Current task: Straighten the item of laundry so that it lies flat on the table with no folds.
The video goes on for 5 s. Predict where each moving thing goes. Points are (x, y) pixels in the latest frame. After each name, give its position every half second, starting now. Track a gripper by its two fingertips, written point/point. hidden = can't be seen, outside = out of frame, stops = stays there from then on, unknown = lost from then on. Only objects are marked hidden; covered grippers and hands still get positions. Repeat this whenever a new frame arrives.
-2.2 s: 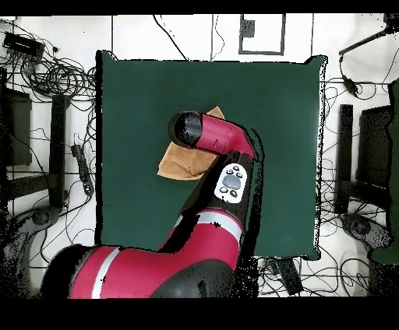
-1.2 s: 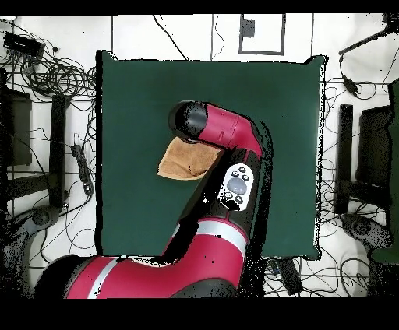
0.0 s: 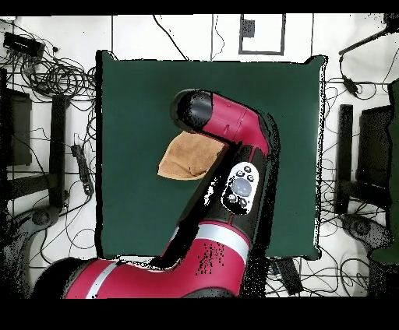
gripper: (209, 104)/(220, 112) (213, 103)/(223, 111) (213, 101)/(223, 110) (212, 104)/(221, 114) (212, 101)/(220, 112) (212, 99)/(220, 110) (211, 97)/(218, 108) (210, 97)/(217, 108) (209, 98)/(216, 109) (208, 106)/(215, 116) (207, 113)/(214, 123)

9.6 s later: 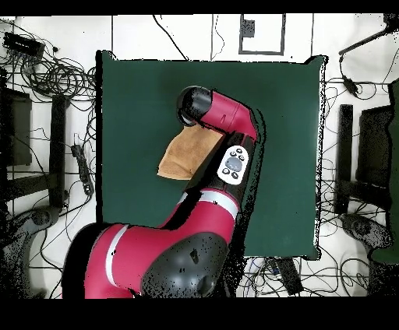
gripper: (204, 110)/(211, 120) (210, 116)/(210, 116) (210, 115)/(210, 115) (210, 115)/(210, 115) (210, 114)/(210, 114) (209, 112)/(209, 112) (208, 109)/(208, 109) (207, 107)/(207, 107) (205, 103)/(209, 109) (204, 99)/(211, 109) (206, 98)/(213, 108)

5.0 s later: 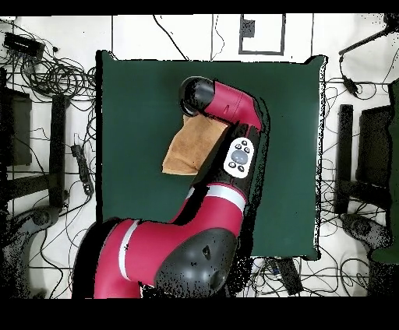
gripper: (206, 98)/(213, 108) (207, 98)/(213, 106) (209, 100)/(209, 100) (209, 102)/(209, 102) (209, 102)/(209, 102) (209, 102)/(209, 102) (208, 99)/(211, 104) (207, 96)/(213, 106) (206, 94)/(213, 104) (206, 92)/(213, 101) (206, 86)/(213, 96)

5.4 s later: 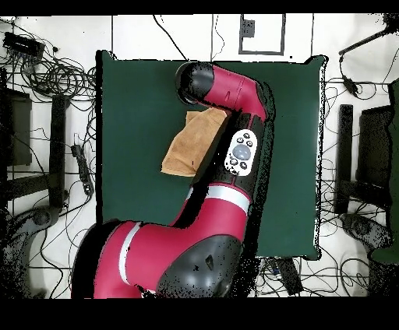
gripper: (207, 84)/(214, 95) (208, 83)/(215, 93) (211, 80)/(218, 91) (214, 86)/(221, 97) (210, 98)/(218, 108) (210, 99)/(217, 109) (209, 98)/(217, 108) (210, 93)/(218, 103) (208, 90)/(216, 100) (205, 89)/(213, 99) (212, 93)/(219, 104)

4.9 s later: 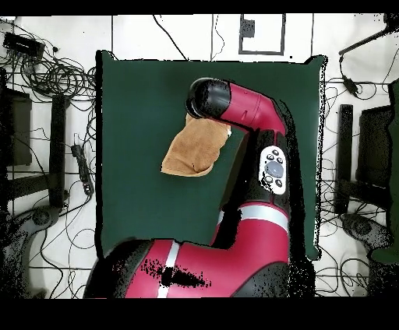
gripper: (210, 92)/(218, 103) (212, 96)/(220, 106) (213, 97)/(221, 107) (210, 99)/(218, 109) (209, 103)/(217, 113) (213, 105)/(221, 115) (215, 110)/(223, 119) (216, 113)/(224, 122) (215, 115)/(224, 124) (211, 130)/(220, 139) (213, 128)/(221, 137)

